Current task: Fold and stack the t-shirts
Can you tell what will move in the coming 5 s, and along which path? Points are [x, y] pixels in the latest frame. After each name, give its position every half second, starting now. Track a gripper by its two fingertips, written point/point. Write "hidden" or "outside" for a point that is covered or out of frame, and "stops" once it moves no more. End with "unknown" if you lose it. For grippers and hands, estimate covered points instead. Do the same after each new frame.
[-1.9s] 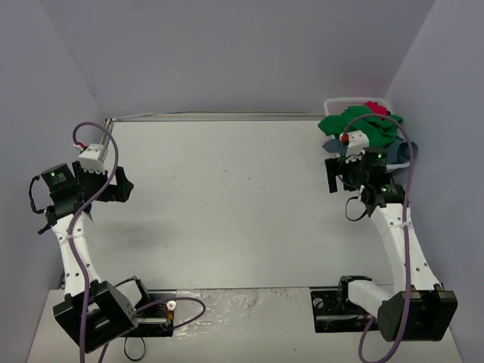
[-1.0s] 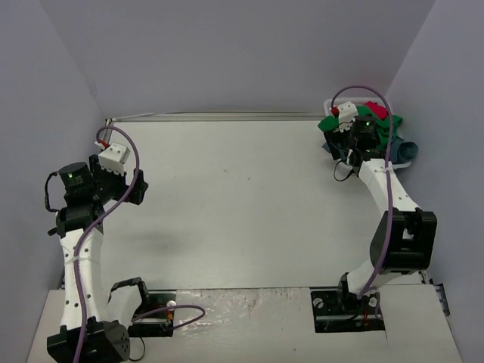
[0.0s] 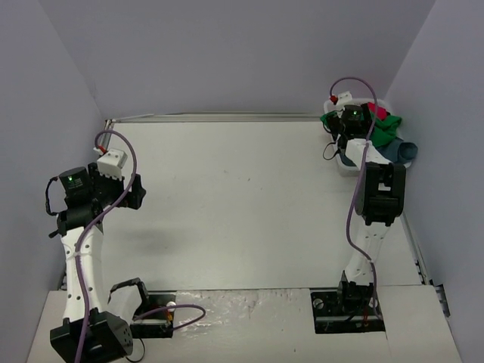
green t-shirt: [362, 127] [362, 126] [367, 126] [363, 127] [329, 121] [276, 148] [270, 185] [268, 219] stops
robot's left gripper: [118, 182]/[145, 190] [118, 182]/[145, 190] [119, 182]/[146, 190] [119, 183]/[146, 190] [120, 181]/[147, 190] [118, 181]/[146, 189] [118, 181]/[146, 189] [123, 184]/[150, 192] [176, 170]/[194, 188] [204, 187]/[218, 206] [229, 172]/[241, 194]
robot's right gripper: [343, 130]/[367, 123] [348, 119]/[376, 113] [359, 123]/[362, 122] [359, 121]/[362, 120] [333, 98]/[337, 97] [274, 119]/[277, 116] [263, 156]/[279, 137] [272, 185]/[284, 166] [290, 219]/[301, 202] [297, 210]/[309, 195] [299, 210]/[311, 196]

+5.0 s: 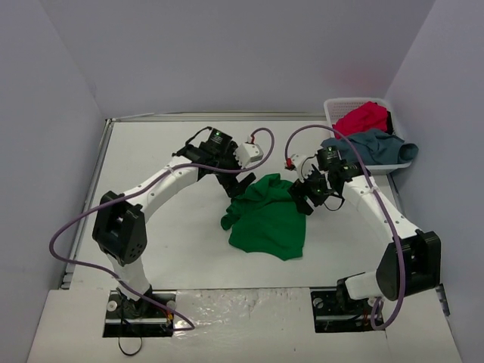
green t-shirt: [268, 219] [268, 219] [268, 219] [268, 219] [269, 219] [268, 217] [263, 214] [254, 208] [249, 206] stops
robot's left gripper: [233, 172]/[245, 194] [248, 176]/[258, 193] [256, 181]/[260, 186] [252, 177]/[252, 178] [250, 176]/[259, 190] [262, 188]/[263, 189] [227, 170]/[228, 171] [206, 171]/[206, 172] [200, 170]/[201, 171] [197, 173]/[198, 173] [196, 174]/[197, 175]
robot's right gripper: [299, 210]/[311, 196] [299, 212]/[311, 199] [300, 214]/[312, 202] [300, 214]/[311, 203] [300, 214]/[310, 203] [300, 214]/[311, 204] [284, 220]/[291, 205] [253, 244]/[253, 231] [251, 256]/[251, 242] [250, 255]/[250, 243] [250, 247]/[250, 245]

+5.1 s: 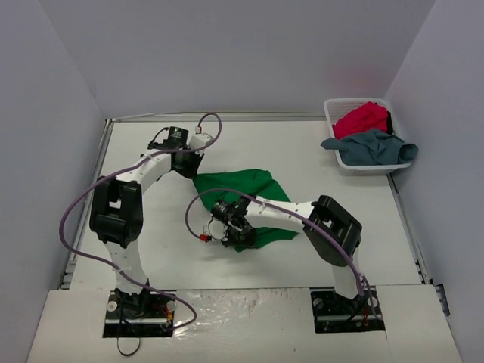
green t-shirt: [247, 206] [230, 174] [220, 163] [229, 198] [226, 199] [224, 200] [219, 176] [225, 190] [234, 209] stops
robot's left gripper: [196, 175]/[197, 176] [155, 145]/[156, 146] [126, 118]/[128, 119] [137, 161]/[138, 162] [141, 166]/[142, 166] [144, 168]/[145, 169] [144, 155]/[145, 156] [145, 175]/[146, 176] [150, 182]/[151, 183] [153, 185]/[154, 186] [153, 186]/[155, 187]
robot's right gripper: [250, 246]/[250, 244] [314, 128]/[316, 126] [313, 131]/[315, 129] [306, 173]/[319, 155] [270, 190]/[278, 180] [266, 193]/[267, 192] [267, 150]/[268, 149] [279, 241]/[282, 227] [267, 204]/[273, 191] [267, 216]/[272, 206] [273, 224]/[278, 213]

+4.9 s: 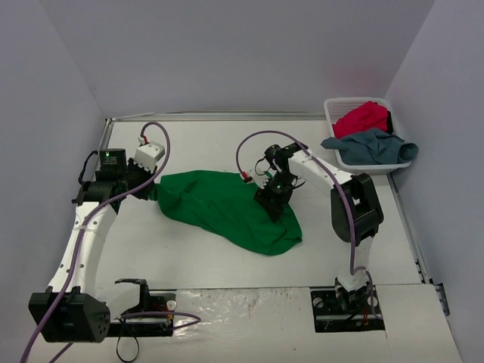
green t-shirt: [234, 209] [234, 209] [234, 209] [232, 199] [225, 160] [239, 191] [239, 202] [239, 207] stops
robot's left gripper: [153, 185]/[155, 186] [153, 187]/[155, 187] [155, 189]/[156, 190] [154, 185]/[155, 186] [144, 116]/[146, 116] [153, 205]/[154, 206] [160, 212]/[161, 213] [162, 210]/[164, 211] [164, 206]/[165, 207] stops
robot's right gripper: [273, 222]/[278, 211] [272, 228]/[276, 219] [275, 232]/[277, 228] [275, 209]/[276, 207] [302, 123]/[304, 122] [306, 213]/[316, 193] [288, 220]/[293, 208] [285, 211]/[290, 204] [290, 208]/[295, 201] [293, 202]/[299, 196] [290, 203]/[295, 197]

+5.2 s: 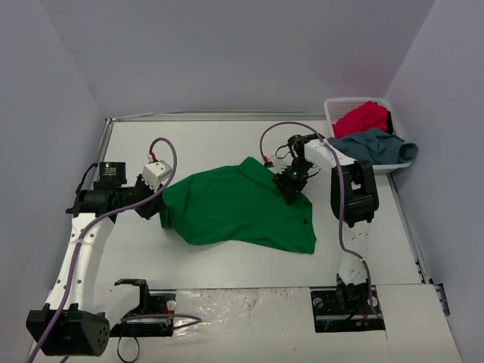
green t-shirt: [239, 207] [239, 207] [240, 206] [241, 204] [244, 201] [236, 167] [237, 155] [242, 162] [230, 158] [230, 151] [252, 147]
robot's left gripper: [165, 206]/[166, 207] [165, 207]/[166, 208] [165, 206]/[166, 207] [165, 206]/[166, 207] [164, 204]/[165, 205] [149, 137]/[151, 137] [121, 134]/[123, 135] [128, 180]/[129, 180] [147, 159]/[149, 159] [132, 100]/[133, 100] [141, 196]/[144, 198]
robot's right gripper: [288, 204]/[291, 199] [286, 202]/[289, 198] [291, 199]/[292, 198] [293, 191]/[294, 190] [295, 185]/[296, 184] [304, 110]/[306, 109] [344, 90]/[346, 88] [341, 128]/[344, 127] [300, 113]/[302, 112] [315, 69]/[317, 68] [332, 146]/[340, 142]

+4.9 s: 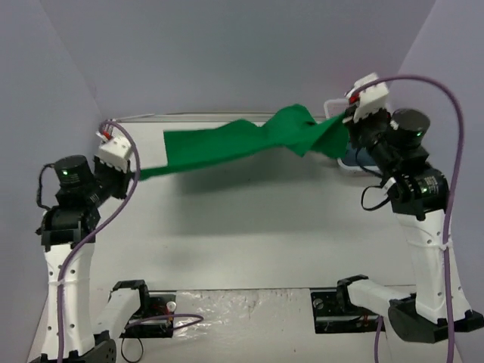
green t-shirt: [253, 141] [245, 170] [245, 170] [245, 170] [245, 170] [245, 170] [245, 170] [245, 170] [243, 170] [238, 169] [238, 169]
robot's left gripper: [133, 171]/[134, 172] [141, 203]/[153, 219] [159, 197]/[167, 202] [163, 209]/[169, 216] [162, 220]/[167, 227] [164, 219]/[169, 227] [167, 218]/[170, 223] [167, 219]/[168, 220] [162, 211]/[163, 212] [156, 208]/[157, 209] [156, 208]/[157, 209]
robot's right gripper: [346, 114]/[348, 112] [325, 164]/[345, 151] [298, 185]/[311, 172] [301, 198]/[313, 184] [302, 201]/[315, 188] [302, 199]/[315, 187] [302, 201]/[314, 189] [302, 202]/[314, 191] [308, 212]/[316, 198] [321, 213]/[321, 195] [307, 208]/[304, 195]

